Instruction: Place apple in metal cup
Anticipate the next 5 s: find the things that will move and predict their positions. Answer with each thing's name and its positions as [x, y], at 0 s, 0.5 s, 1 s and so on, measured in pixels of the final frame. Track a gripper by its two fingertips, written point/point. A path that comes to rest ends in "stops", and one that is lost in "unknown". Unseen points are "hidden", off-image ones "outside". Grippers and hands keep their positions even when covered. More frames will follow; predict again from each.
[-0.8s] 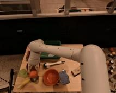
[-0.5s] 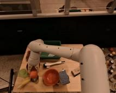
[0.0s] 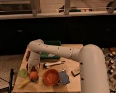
red apple: [34, 75] [33, 76] [32, 76] [34, 78] stops
robot's right gripper: [32, 74]/[31, 74] [33, 75]/[29, 75] [38, 75]/[25, 75] [39, 74]/[23, 74] [39, 74]/[24, 74] [39, 71]/[23, 71] stops

